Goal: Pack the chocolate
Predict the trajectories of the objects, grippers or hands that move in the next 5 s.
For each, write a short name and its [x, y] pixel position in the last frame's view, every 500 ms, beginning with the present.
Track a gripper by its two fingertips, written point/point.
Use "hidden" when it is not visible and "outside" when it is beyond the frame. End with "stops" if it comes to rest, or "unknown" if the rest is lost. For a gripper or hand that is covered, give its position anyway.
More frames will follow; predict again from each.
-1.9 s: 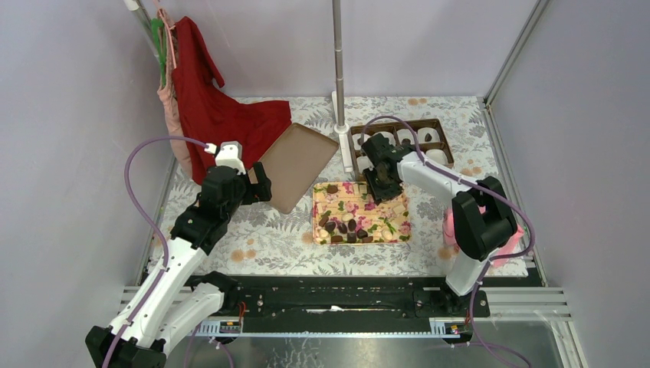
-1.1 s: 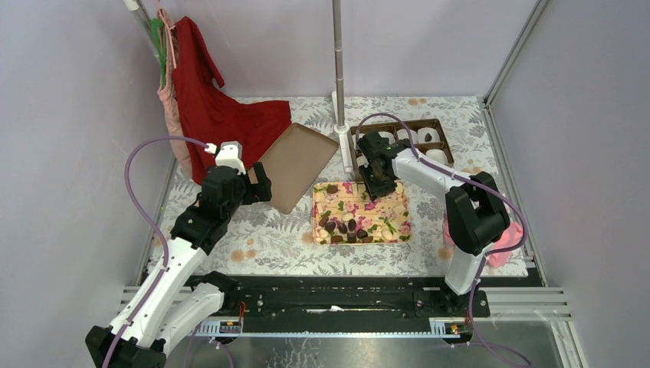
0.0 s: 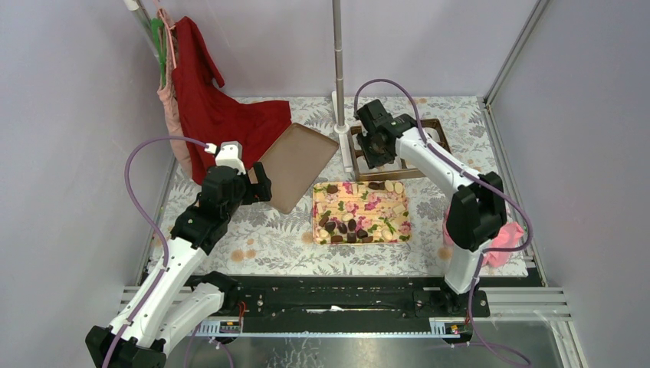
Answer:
robot's right gripper: [372, 167]/[379, 164] [372, 169]/[379, 166] [370, 171]/[378, 167] [369, 171]/[379, 167] [380, 177]/[391, 174] [401, 200]/[415, 198] [415, 206]/[428, 208] [417, 210]/[431, 214] [420, 223]/[436, 230] [402, 206]/[427, 214] [383, 208]/[408, 213]

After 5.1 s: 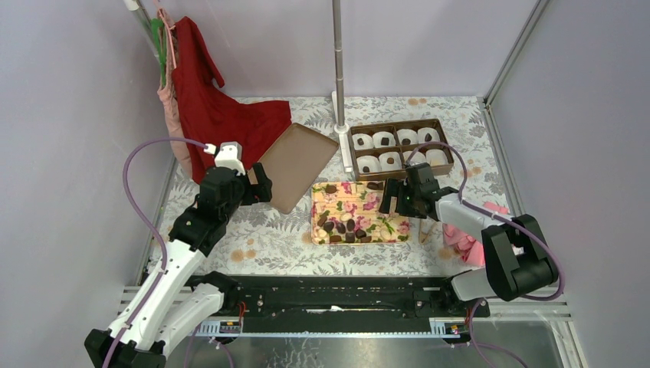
floral tray of chocolates: [361, 212] [332, 223] [324, 229] [324, 229] [324, 229] [324, 229] [324, 229] [324, 229] [324, 229] [311, 231] [303, 232]
brown box lid: [291, 167] [284, 165] [284, 165] [284, 165] [284, 165] [284, 165] [284, 161] [284, 157] [283, 148] [280, 138] [267, 140]
robot's left gripper: [241, 183]/[271, 181] [241, 183]/[271, 181] [245, 190]/[274, 184] [260, 180]/[285, 175] [285, 174]/[303, 179] [297, 176]/[308, 181] [303, 178]/[303, 178] [302, 163]/[302, 163] [305, 148]/[305, 148] [304, 135]/[304, 135] [288, 135]/[288, 135]
robot's right gripper: [379, 210]/[404, 214] [354, 224]/[377, 223] [351, 220]/[374, 217] [369, 213]/[394, 208] [374, 211]/[399, 208] [374, 212]/[399, 209] [374, 212]/[399, 209] [367, 217]/[392, 213] [357, 227]/[380, 223] [336, 221]/[357, 218] [334, 194]/[359, 187]

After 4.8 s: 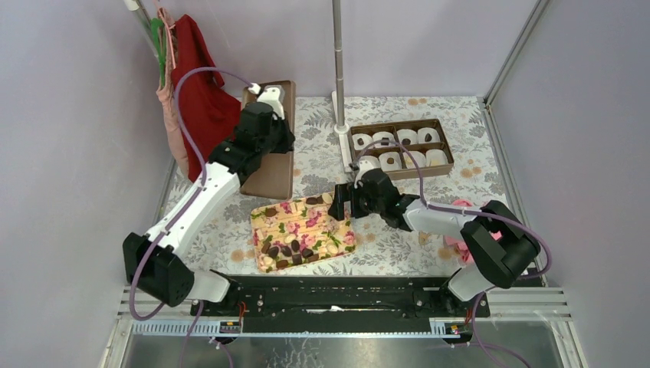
brown box lid: [268, 139] [266, 142] [272, 147] [280, 148] [285, 148] [293, 145] [302, 139] [310, 137] [317, 142] [313, 137] [320, 141]
brown chocolate box with paper cups: [400, 149] [400, 149] [400, 149] [399, 163] [401, 173] [401, 175] [401, 175] [401, 175] [403, 175] [408, 174] [408, 174]
robot's left gripper: [292, 136]/[292, 136] [286, 139]/[286, 139] [292, 144]/[292, 144] [297, 143]/[297, 143] [300, 143]/[300, 143] [305, 136]/[305, 136] [319, 129]/[319, 129] [320, 128]/[320, 127] [291, 127]/[305, 122] [242, 133]/[262, 118] [251, 138]/[267, 121]
robot's right gripper: [329, 212]/[351, 207] [343, 168]/[369, 163] [341, 177]/[367, 170] [337, 191]/[362, 183] [339, 201]/[365, 192] [331, 180]/[355, 167] [316, 172]/[334, 162] [329, 168]/[333, 165] [351, 163]/[354, 159] [356, 154]/[359, 150] [359, 162]/[361, 158]

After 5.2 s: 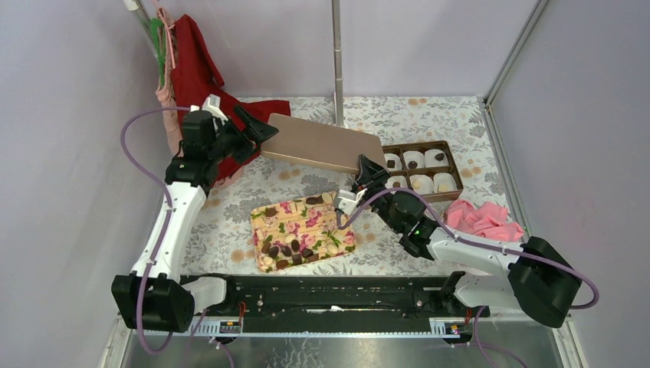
brown box lid: [323, 143] [322, 143] [323, 145] [317, 150] [311, 144] [317, 139] [330, 143] [347, 150] [363, 156] [374, 161] [381, 165]
brown chocolate box with paper cups: [408, 174] [408, 174] [408, 174] [408, 174] [408, 174] [408, 174] [405, 175] [400, 176] [395, 177] stops
robot's left gripper: [260, 145]/[276, 128] [273, 149]/[280, 138] [277, 145]/[279, 140] [278, 143]/[279, 140] [274, 132]/[274, 129] [276, 126]/[276, 123] [292, 131]/[292, 129] [308, 135]/[308, 133] [328, 144]/[328, 141] [335, 150]/[335, 147] [338, 164]/[340, 160]
robot's right gripper: [358, 159]/[359, 155] [356, 158]/[357, 155] [357, 164]/[359, 159] [362, 185]/[377, 163] [383, 193]/[408, 174] [430, 152]/[459, 159] [446, 161]/[470, 175] [430, 174]/[451, 189] stops

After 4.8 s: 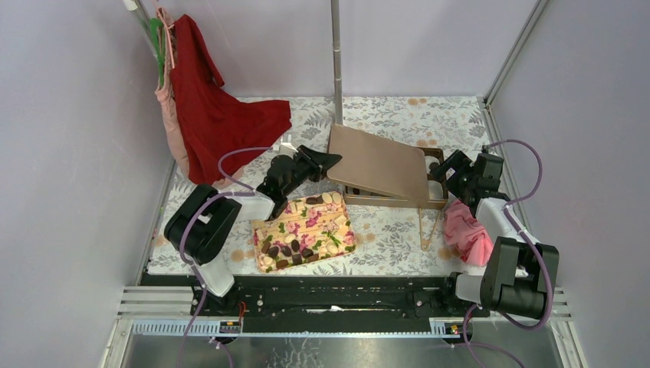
brown box lid: [378, 164] [386, 169] [390, 172] [394, 171] [396, 171] [393, 170] [386, 168] [380, 168] stops
brown chocolate box with paper cups: [395, 177] [395, 177] [395, 177] [395, 177] [395, 177] [393, 175] [386, 174] [380, 174] stops
robot's left gripper: [337, 157]/[338, 154] [341, 172]/[346, 167] [336, 178]/[348, 172] [340, 174]/[354, 169] [342, 172]/[357, 166] [340, 174]/[356, 169] [331, 177]/[348, 173] [325, 177]/[345, 172] [315, 171]/[339, 166] [331, 225]/[356, 233] [341, 254]/[363, 268]
robot's right gripper: [431, 171]/[449, 188] [432, 173]/[451, 189] [434, 168]/[454, 184] [432, 169]/[453, 185] [432, 169]/[450, 182] [427, 168]/[443, 177] [420, 169]/[433, 176] [415, 170]/[428, 176] [409, 178]/[432, 189] [419, 177]/[443, 188] [421, 177]/[445, 188]

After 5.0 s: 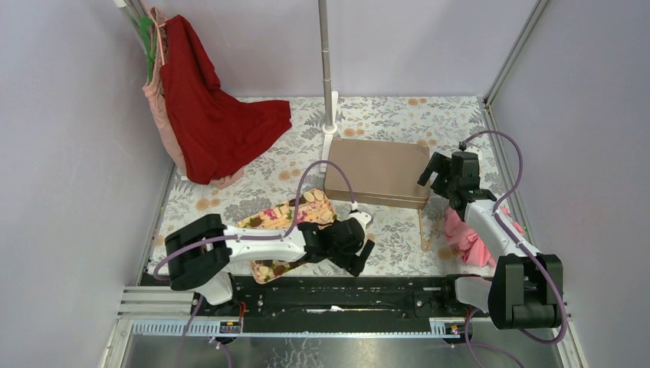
floral tray of chocolates: [290, 235] [276, 220] [249, 201] stops
brown box lid: [378, 169] [378, 169] [378, 169] [377, 169] [371, 173] [361, 185] stops
brown chocolate box with paper cups: [378, 175] [378, 175] [378, 175] [377, 175] [371, 179] [360, 190] stops
robot's left gripper: [340, 254]/[362, 268] [307, 228]/[331, 235] [286, 198]/[312, 196] [310, 184]/[335, 181] [314, 186]/[338, 184] [299, 187]/[324, 181] [295, 188]/[319, 178] [300, 191]/[324, 180] [303, 195]/[325, 183] [308, 195]/[326, 183] [313, 195]/[325, 185]
robot's right gripper: [421, 177]/[445, 189] [420, 177]/[445, 189] [413, 177]/[437, 188] [406, 180]/[428, 190] [400, 192]/[416, 198] [377, 218]/[396, 222] [401, 186]/[422, 196] [401, 179]/[413, 189] [402, 185]/[411, 193] [397, 194]/[407, 202] [396, 197]/[405, 204]

